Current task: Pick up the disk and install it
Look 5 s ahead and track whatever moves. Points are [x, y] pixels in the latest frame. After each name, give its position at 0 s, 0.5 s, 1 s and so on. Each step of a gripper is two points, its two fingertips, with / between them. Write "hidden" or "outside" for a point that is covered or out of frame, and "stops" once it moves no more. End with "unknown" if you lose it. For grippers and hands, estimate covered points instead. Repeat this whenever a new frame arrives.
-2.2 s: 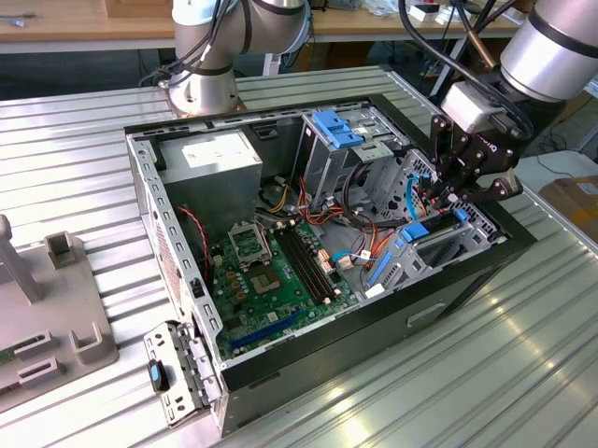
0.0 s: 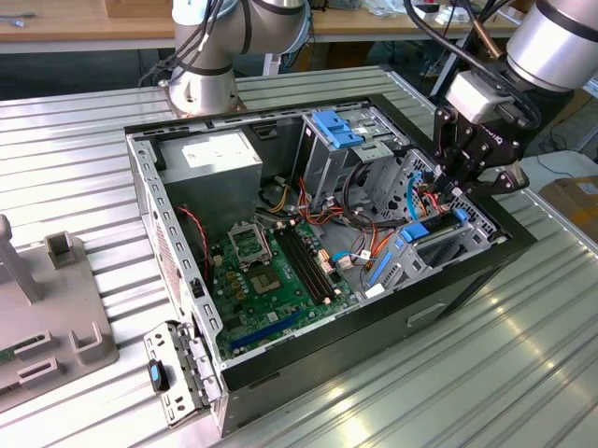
gripper: [440, 190]/[446, 198] [445, 182]/[452, 190] [450, 175]/[457, 183] [452, 172]/[459, 180] [448, 176]/[456, 184] [445, 175]/[452, 183] [444, 174]/[452, 183] [446, 171]/[456, 183] [442, 176]/[453, 188] [442, 177]/[452, 189] [445, 181]/[448, 185]

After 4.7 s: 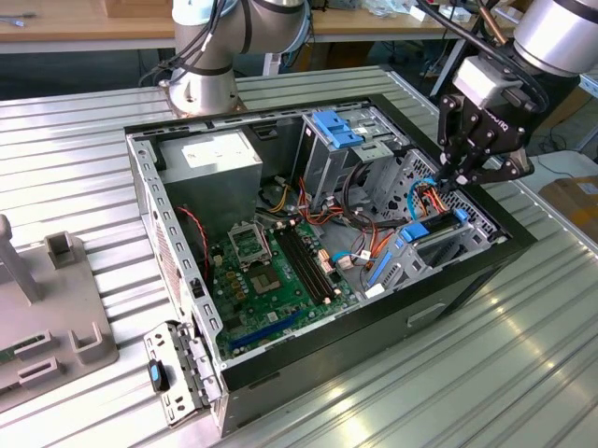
gripper: [442, 178]/[451, 188] [445, 181]/[448, 185] [445, 182]/[449, 186] [449, 191]/[452, 195] [446, 197]/[450, 200] [446, 197]/[449, 201] [445, 200]/[448, 204] [446, 202]/[449, 206] [444, 204]/[448, 207] stops

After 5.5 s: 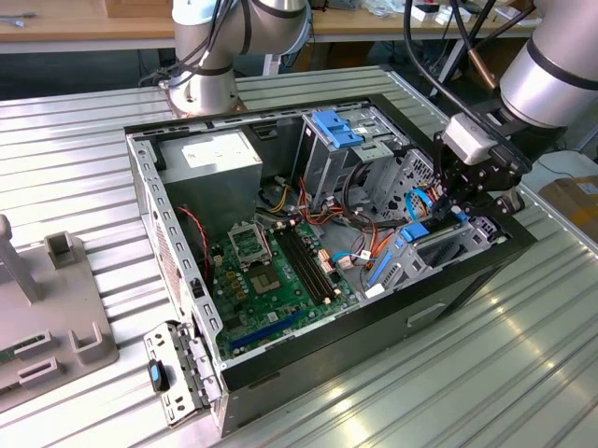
gripper: [442, 209]/[445, 213] [441, 210]/[445, 214] [441, 212]/[444, 215] [440, 215]/[443, 218] [440, 215]/[443, 219] [438, 214]/[443, 220] [437, 210]/[446, 222] [442, 203]/[451, 215] [451, 191]/[461, 203] [457, 182]/[468, 194] [456, 182]/[467, 194]

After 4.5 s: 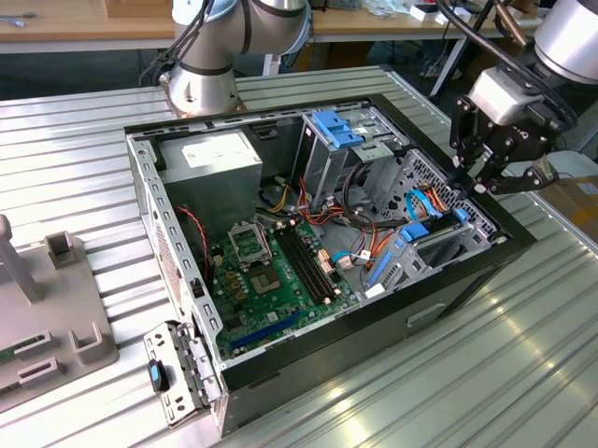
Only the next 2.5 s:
gripper: [457, 182]/[468, 194] [456, 182]/[467, 194] [456, 182]/[467, 195] [452, 178]/[462, 191] [448, 175]/[458, 187] [448, 175]/[458, 187]

